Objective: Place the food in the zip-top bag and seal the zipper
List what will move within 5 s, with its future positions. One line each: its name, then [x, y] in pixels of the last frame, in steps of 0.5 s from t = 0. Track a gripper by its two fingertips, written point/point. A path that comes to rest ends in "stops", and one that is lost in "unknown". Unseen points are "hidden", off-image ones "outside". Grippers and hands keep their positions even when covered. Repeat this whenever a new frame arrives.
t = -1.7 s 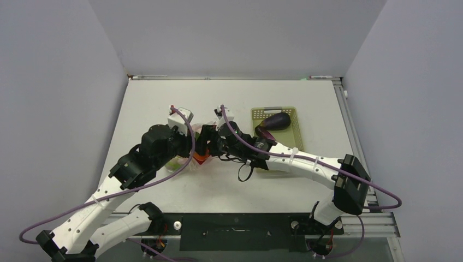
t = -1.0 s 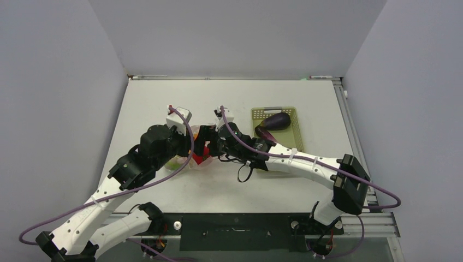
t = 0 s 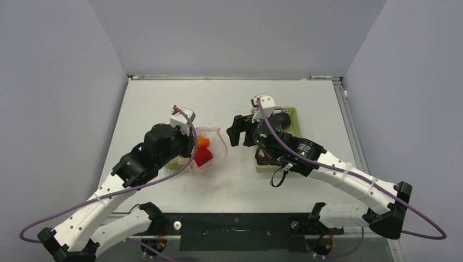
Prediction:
purple sweet potato: hidden [268, 138] [268, 138] [268, 138] [269, 137] [270, 132] [274, 117] [265, 113] [244, 122] [224, 148] [213, 152]
right gripper: [231, 143]/[250, 144] [253, 139]/[278, 138] [264, 139]/[292, 136] [265, 143]/[288, 140] [265, 146]/[283, 142] [268, 145]/[281, 142] [273, 136]/[284, 134] [265, 130]/[276, 127] [248, 138]/[257, 132] [229, 158]/[235, 149] [219, 160]/[224, 151]

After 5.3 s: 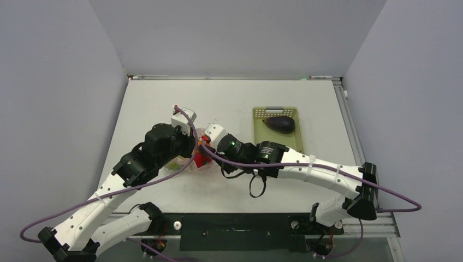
purple sweet potato: [208, 151] [207, 149] [210, 152] [209, 151] [208, 151] [203, 149] [196, 148] hidden hidden hidden hidden
right gripper: [213, 159]/[218, 150] [211, 157]/[218, 148] [215, 161]/[221, 152] [214, 161]/[220, 152] [213, 161]/[220, 153] [208, 159]/[214, 151] [201, 157]/[207, 148] [193, 158]/[200, 148] [202, 165]/[213, 157] [232, 152]/[247, 149] [250, 137]/[285, 134]

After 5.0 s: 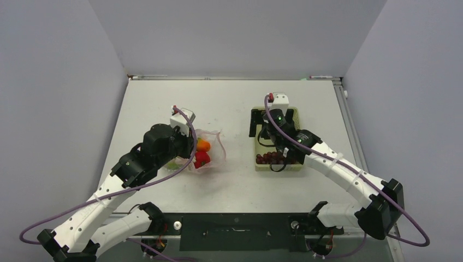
dark purple eggplant: [279, 124] [279, 124] [279, 124] [279, 123] [279, 122] [280, 121] [280, 121] [281, 119] [281, 116] [272, 114] [248, 119]
right gripper: [252, 136]/[288, 132] [258, 129]/[292, 135] [267, 116]/[286, 136] [273, 110]/[284, 137] [276, 109]/[284, 136] [279, 110]/[285, 133] [280, 111]/[285, 131] [281, 108]/[287, 129] [284, 105]/[290, 125] [278, 102]/[283, 122] [255, 108]/[255, 131]

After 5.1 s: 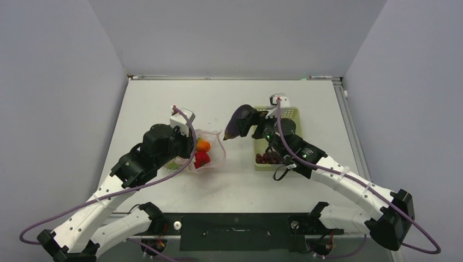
dark purple eggplant: [239, 122] [224, 132] [217, 140] [210, 145] [207, 148] [200, 150] [197, 149] stops
right gripper: [247, 111]/[245, 135] [234, 128]/[225, 154] [227, 139]/[216, 165] [219, 145]/[209, 170] [215, 148]/[202, 171] [206, 146]/[192, 168] [202, 141]/[192, 163] stops

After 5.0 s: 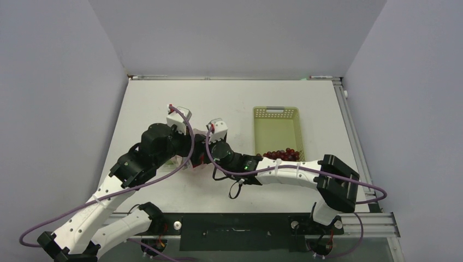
clear zip-top bag: [191, 149] [191, 149] [191, 149] [192, 149] [192, 150] [193, 150] [193, 150] [194, 150] [199, 148] [205, 146] [212, 147]
dark purple eggplant: [196, 148] [196, 148] [197, 148] [198, 149] [199, 150] [199, 150] [200, 150] [200, 150] [202, 146] [205, 142] [209, 143]
red bell pepper: [200, 158] [200, 158] [200, 158] [200, 158] [200, 158] [200, 158] [200, 158] [200, 158] [206, 156] [214, 155] [219, 157]
pale green cabbage: [172, 159] [172, 159] [172, 159] [172, 159] [172, 159] [173, 159] [173, 159] [174, 159] [184, 160] [196, 162] [205, 165]
right gripper: [200, 140]/[192, 164] [200, 140]/[192, 164] [201, 140]/[193, 165] [206, 140]/[199, 164] [209, 140]/[203, 163] [212, 143]/[208, 161] [214, 147]/[212, 159] [216, 152]/[216, 156] [218, 145]/[218, 148] [220, 139]/[220, 142] [225, 139]/[225, 142]

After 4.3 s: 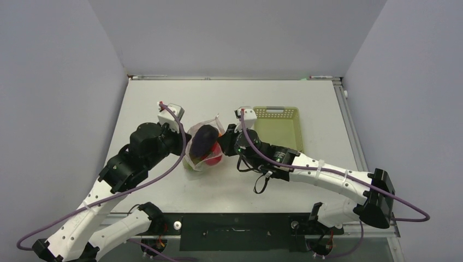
clear zip-top bag: [203, 146] [210, 147] [216, 148] [223, 148] [218, 148] [216, 146] [215, 144] [211, 144] stops
dark purple eggplant: [203, 142] [208, 143] [212, 144] [216, 145] [210, 144] [208, 142] [208, 140] [204, 141] stops
red bell pepper: [212, 155] [217, 156] [222, 158] [228, 159] [223, 159] [220, 157] [218, 155] [212, 156] [209, 156] stops
orange mango: [214, 139] [219, 139] [225, 140] [230, 140] [226, 140] [224, 138] [222, 136] [216, 135] stops
pale green cabbage: [192, 161] [202, 164] [211, 166] [220, 169] [215, 167] [214, 166] [215, 165] [208, 165] stops
yellow bell pepper: hidden hidden hidden [239, 158] [234, 157] [232, 154] [232, 152] [227, 151] [225, 151] stops
left gripper: [190, 136]/[190, 138] [194, 137]/[194, 139] [198, 138]/[198, 140] [202, 139]/[202, 141] [197, 136]/[197, 138] [193, 133]/[193, 135] [191, 129]/[191, 131] [190, 132]/[190, 134] stops
right gripper: [218, 139]/[218, 142] [224, 139]/[224, 142] [229, 139]/[229, 142] [234, 140]/[234, 143] [234, 139]/[234, 142] [231, 136]/[231, 139] [228, 131]/[228, 134] [223, 132]/[226, 138] [223, 139]/[235, 142] [255, 128]/[271, 132] [263, 138]/[286, 143]

